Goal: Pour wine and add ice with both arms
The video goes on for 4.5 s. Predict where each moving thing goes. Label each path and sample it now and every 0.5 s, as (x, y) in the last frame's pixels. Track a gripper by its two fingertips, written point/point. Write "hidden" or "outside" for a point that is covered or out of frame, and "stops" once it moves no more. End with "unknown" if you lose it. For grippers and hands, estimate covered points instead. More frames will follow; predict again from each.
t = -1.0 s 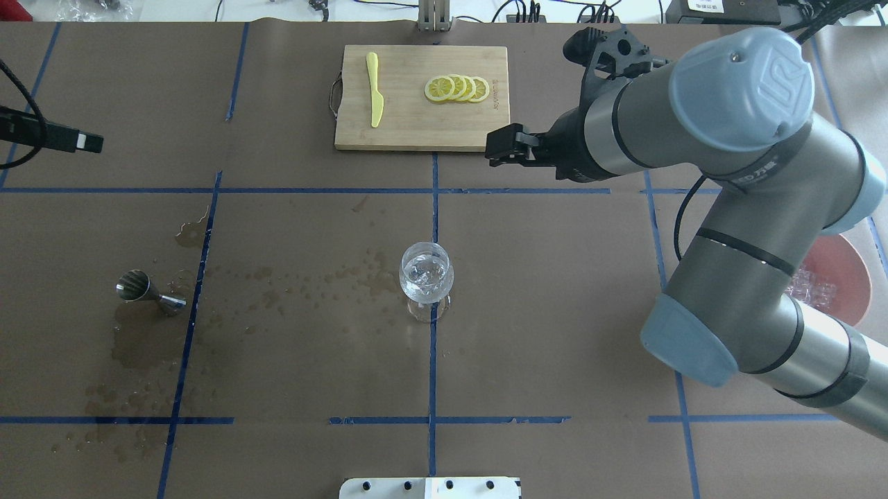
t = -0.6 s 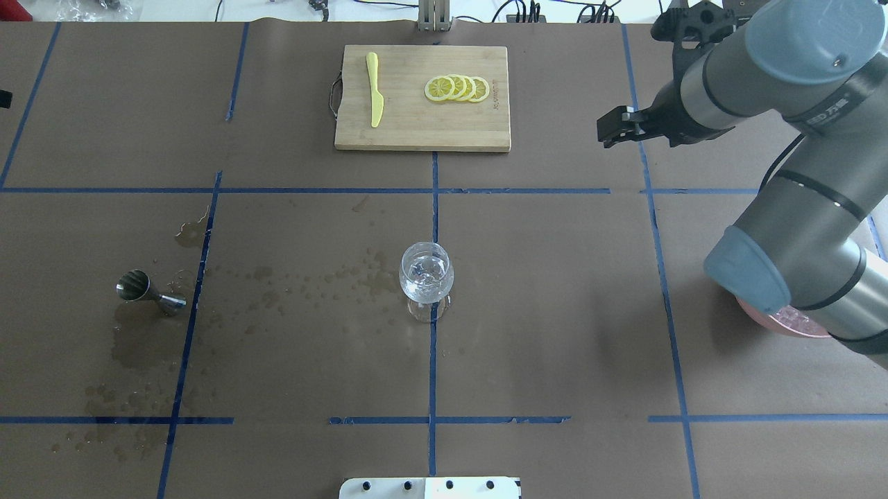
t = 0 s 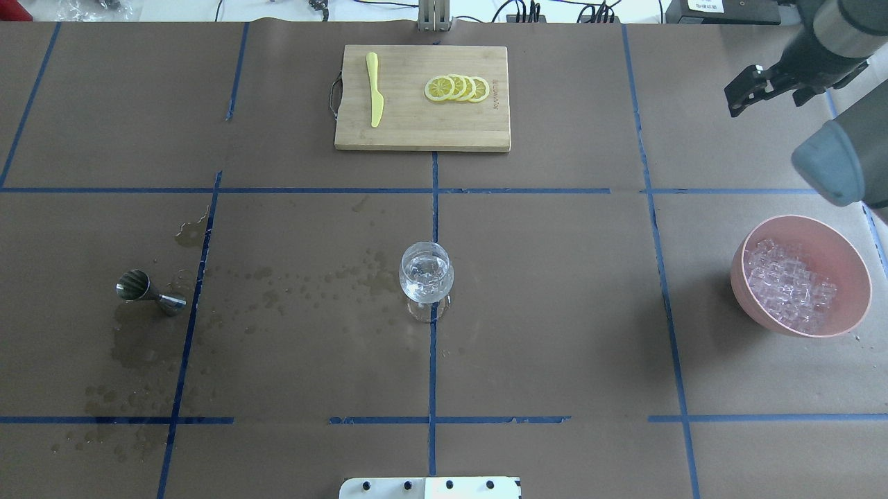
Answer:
robot's right gripper: (733, 112)/(793, 101) (853, 99)/outside outside outside outside stops

